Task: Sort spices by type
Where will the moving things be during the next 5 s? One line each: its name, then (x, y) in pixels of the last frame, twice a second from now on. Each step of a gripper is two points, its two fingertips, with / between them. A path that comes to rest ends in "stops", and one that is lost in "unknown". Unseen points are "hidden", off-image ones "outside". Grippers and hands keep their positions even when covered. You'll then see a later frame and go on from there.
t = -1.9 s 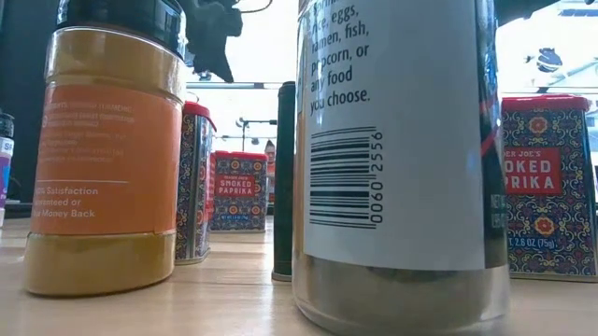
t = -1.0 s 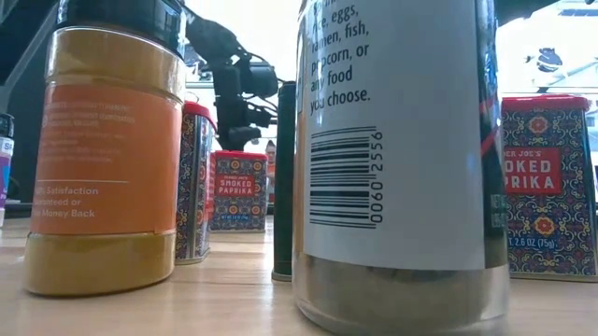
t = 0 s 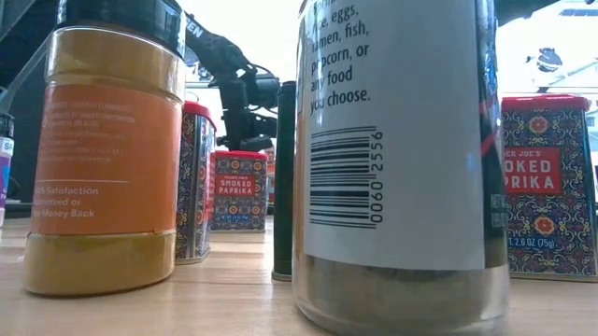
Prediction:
left gripper: (241, 183)/(234, 179) (237, 165)/(230, 161) (263, 112)/(258, 108) (241, 68)/(236, 66) (222, 47)/(218, 46) stops

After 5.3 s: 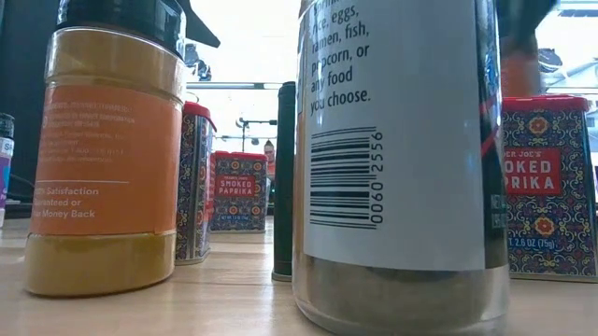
left gripper: (220, 46)/(216, 45) (221, 43)/(217, 43) (223, 41)/(219, 40) (224, 38)/(221, 38) (224, 38)/(221, 38) (224, 38)/(221, 38) (224, 38)/(221, 38) (224, 38)/(221, 38) (224, 38)/(220, 36) (223, 36)/(218, 22) (221, 34)/(216, 9)

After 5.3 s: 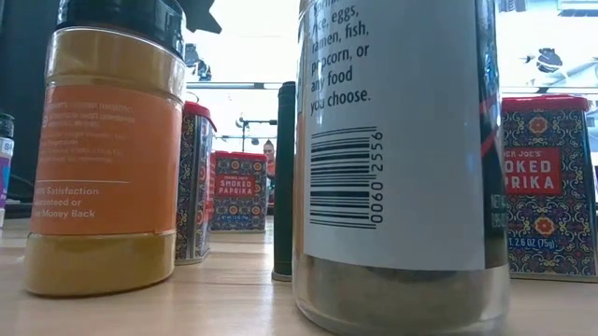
small jar of red-brown spice: hidden hidden hidden hidden (309, 66) (303, 60) (300, 47) hidden hidden hidden hidden
left gripper: (221, 33)/(215, 1) (244, 42)/(229, 2) (262, 60)/(249, 23) (281, 79)/(270, 44) (297, 91)/(289, 64) (305, 95)/(300, 78) (311, 92)/(306, 76) (328, 54)/(324, 40) (341, 24)/(336, 12) stops

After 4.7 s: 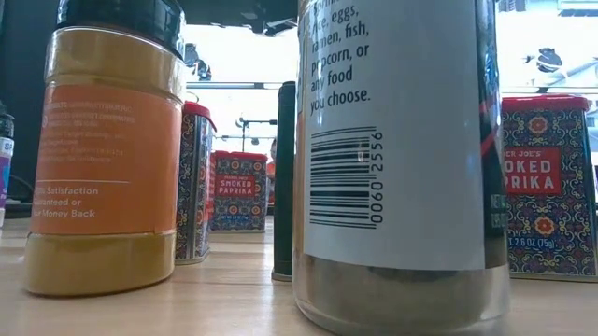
left gripper: (344, 19)/(338, 7) (342, 26)/(336, 13) (312, 81)/(308, 69) (331, 52)/(326, 39) (349, 23)/(344, 9) (349, 23)/(344, 9) (355, 28)/(349, 17) (355, 28)/(349, 17) (355, 27)/(349, 17) (360, 37)/(354, 28) (364, 46)/(358, 37)

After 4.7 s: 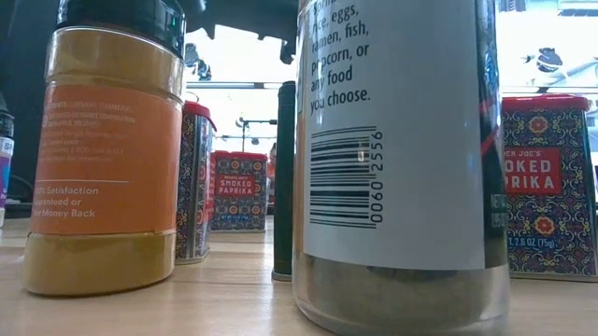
small jar of red-brown spice: hidden hidden hidden (254, 94) (237, 123) hidden hidden hidden hidden hidden hidden
left gripper: (363, 45)/(357, 35) (364, 47)/(359, 37) (363, 43)/(357, 34) (279, 76)/(267, 72) (247, 111)/(230, 109) (243, 130)/(226, 128) (243, 145)/(227, 143) (243, 160)/(228, 158) (244, 166)/(229, 164) (244, 169)/(230, 167) (246, 171)/(232, 169)

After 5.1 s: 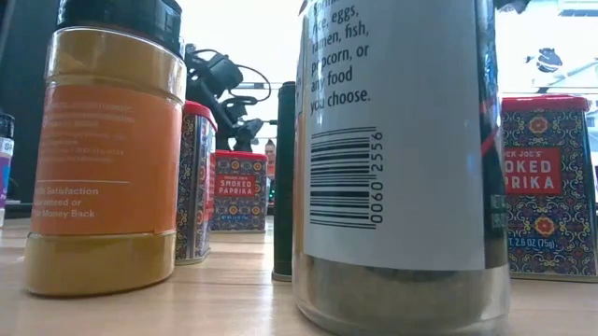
left gripper: (247, 172)/(233, 170) (245, 175)/(231, 173) (245, 175)/(231, 174) (246, 175)/(232, 174) (244, 178)/(229, 176) (243, 179)/(227, 177) (244, 179)/(225, 177) (245, 179)/(222, 177) (247, 169)/(217, 169) (247, 151)/(215, 155) (252, 149)/(234, 152)

